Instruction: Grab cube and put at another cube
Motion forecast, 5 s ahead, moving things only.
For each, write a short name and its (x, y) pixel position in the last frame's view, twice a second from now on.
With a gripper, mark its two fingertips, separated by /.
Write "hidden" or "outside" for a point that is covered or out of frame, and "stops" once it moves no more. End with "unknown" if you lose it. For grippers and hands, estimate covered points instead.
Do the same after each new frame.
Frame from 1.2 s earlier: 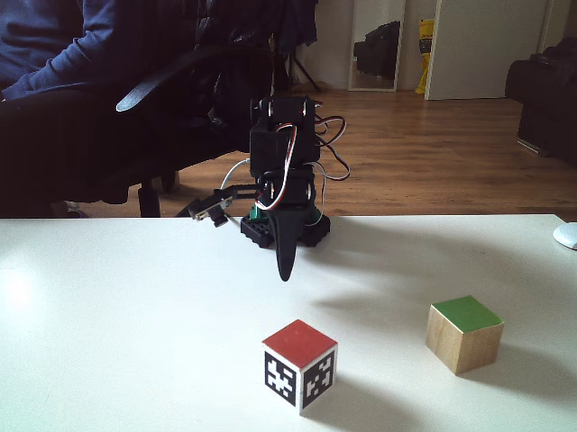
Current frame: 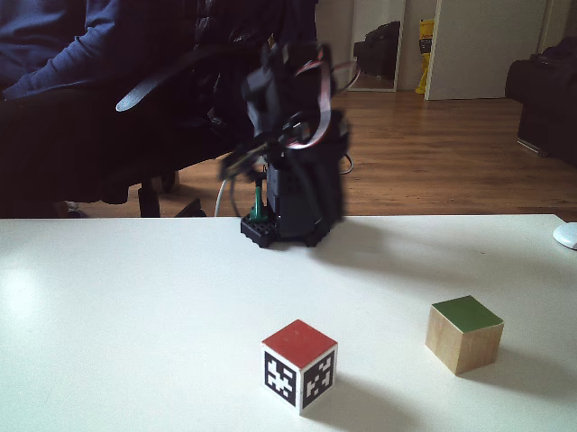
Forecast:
wooden cube with green top: (464, 334) (464, 334) (464, 334) (464, 334) (464, 334) (465, 334) (469, 332) (465, 294) (409, 279) (339, 273) (307, 283)
gripper: (345, 235)/(354, 231) (402, 214)/(439, 210) (423, 251)/(465, 274) (445, 271)/(493, 303) (453, 299)/(500, 341) (460, 319)/(506, 365) (473, 326)/(501, 353) (473, 288)/(501, 307) (411, 272)/(427, 288) (350, 274)/(352, 292) (332, 280)/(331, 299)

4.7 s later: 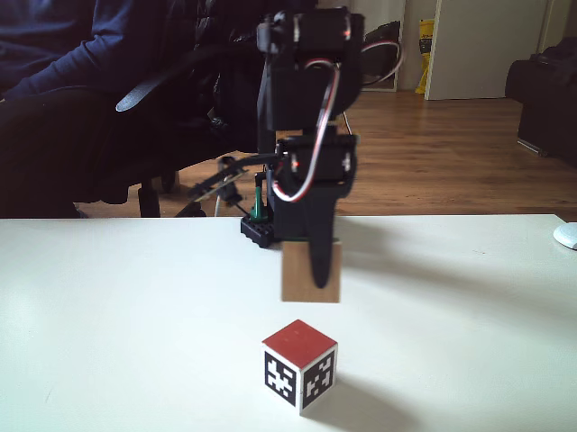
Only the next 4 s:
wooden cube with green top: (311, 271) (305, 291) (297, 305) (297, 308) (297, 311) stops
gripper: (340, 274)/(341, 291) (333, 292)/(333, 314) (326, 304)/(324, 329) (327, 309)/(325, 336) (327, 308)/(323, 346) (342, 247)/(346, 265) (331, 233)/(337, 217) (307, 283)/(307, 283) (304, 282)/(304, 282)

